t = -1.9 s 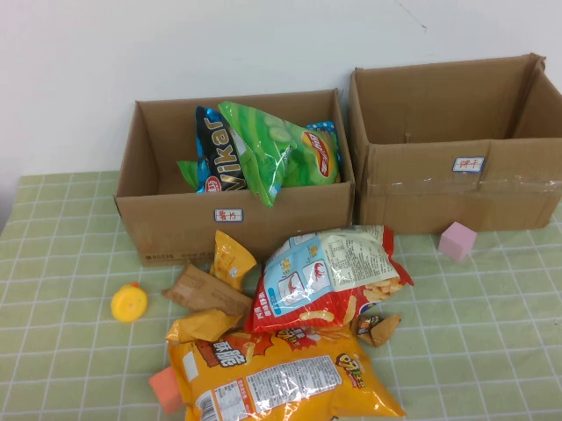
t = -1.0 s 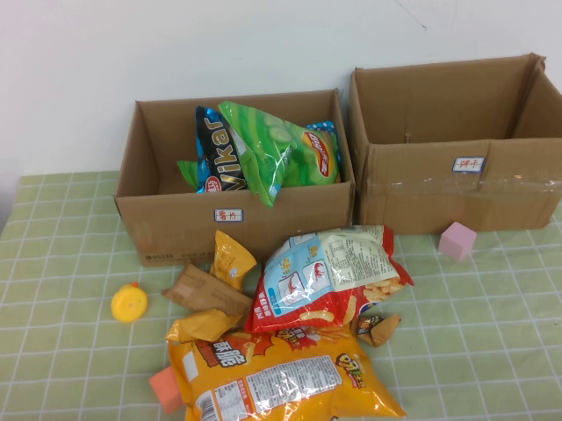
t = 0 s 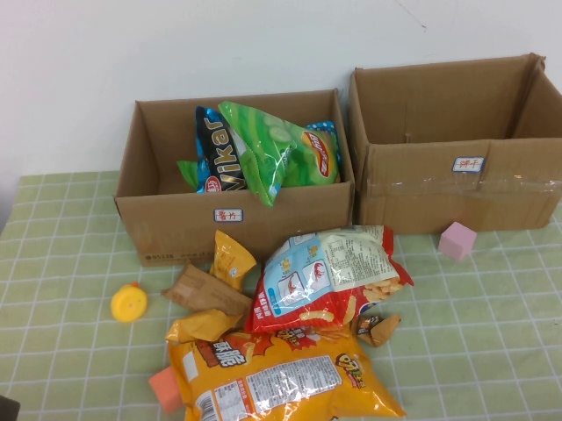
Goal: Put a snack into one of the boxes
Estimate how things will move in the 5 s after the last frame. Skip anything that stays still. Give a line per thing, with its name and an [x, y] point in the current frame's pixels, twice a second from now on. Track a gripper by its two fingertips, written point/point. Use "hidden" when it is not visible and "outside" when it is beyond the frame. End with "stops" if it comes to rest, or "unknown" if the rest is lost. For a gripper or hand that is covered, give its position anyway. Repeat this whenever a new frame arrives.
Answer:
large orange chip bag: [279, 379] [279, 379] [279, 379] [279, 379] [279, 377] [278, 372] [278, 368] [294, 372] [324, 330] [391, 192] [447, 80]
small yellow snack packet: [203, 327] [203, 327] [203, 327] [203, 327] [202, 327] [201, 325] [200, 324] [195, 332] [194, 343] [196, 350] [197, 352]
red and blue shrimp chip bag: [325, 279] [325, 279] [325, 279] [325, 279] [325, 277] [325, 273] [325, 268] [330, 273] [331, 287] [331, 296] [332, 299]
gold triangular snack: [377, 329] [377, 329] [377, 329] [377, 329] [377, 329] [376, 330] [376, 331] [392, 338] [412, 354] [420, 361] [420, 361]
robot's left gripper: [4, 407]/[4, 407] [49, 367]/[49, 367] outside outside [219, 403]/outside [229, 390]/outside [251, 373]/outside [246, 367]/[260, 398] [271, 355]/[291, 388] [338, 156]/[358, 189] [407, 66]/[425, 91]

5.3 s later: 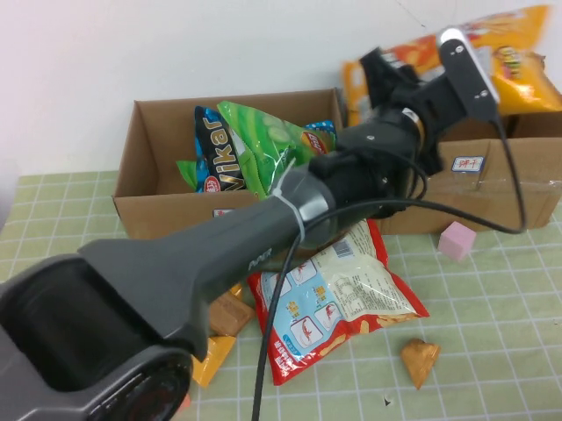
large orange chip bag: [452, 75] [374, 90] [295, 106] [231, 118] [225, 117] stops
small yellow snack packet: [197, 352] [197, 352] [197, 352] [197, 352] [197, 352] [197, 352] [196, 352] [195, 353] [184, 347] [183, 339] [294, 184]
green chip bag: [279, 153] [273, 158] [267, 163] [262, 166] stops
robot's left gripper: [404, 75]/[420, 97] [241, 78]/[258, 100] [223, 124]/[236, 143] [222, 62]/[255, 106] [204, 175]/[205, 176] [167, 309]/[176, 317] [161, 340]/[211, 363] [191, 330]/[234, 353] [172, 344]/[213, 366] [181, 341]/[197, 350] [303, 178]/[322, 190]

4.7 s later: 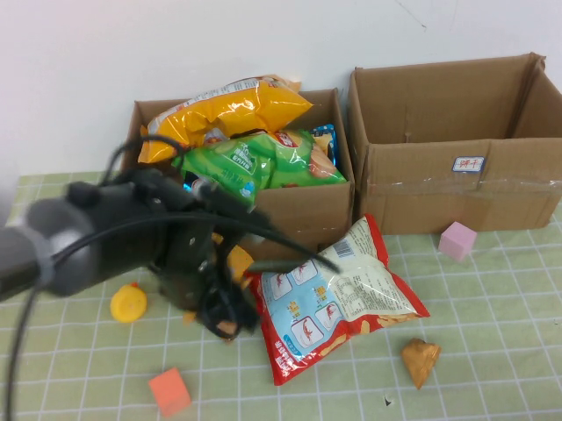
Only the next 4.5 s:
small yellow snack packet: [209, 300] [351, 107] [420, 85] [391, 145] [393, 158] stops
robot's left gripper: [209, 299]/[226, 310] [342, 127]/[362, 138] [411, 97]/[428, 105] [370, 105]/[406, 121] [378, 76]/[379, 77] [409, 88]/[409, 89] [227, 206]/[227, 206] [91, 318]/[91, 318] outside outside

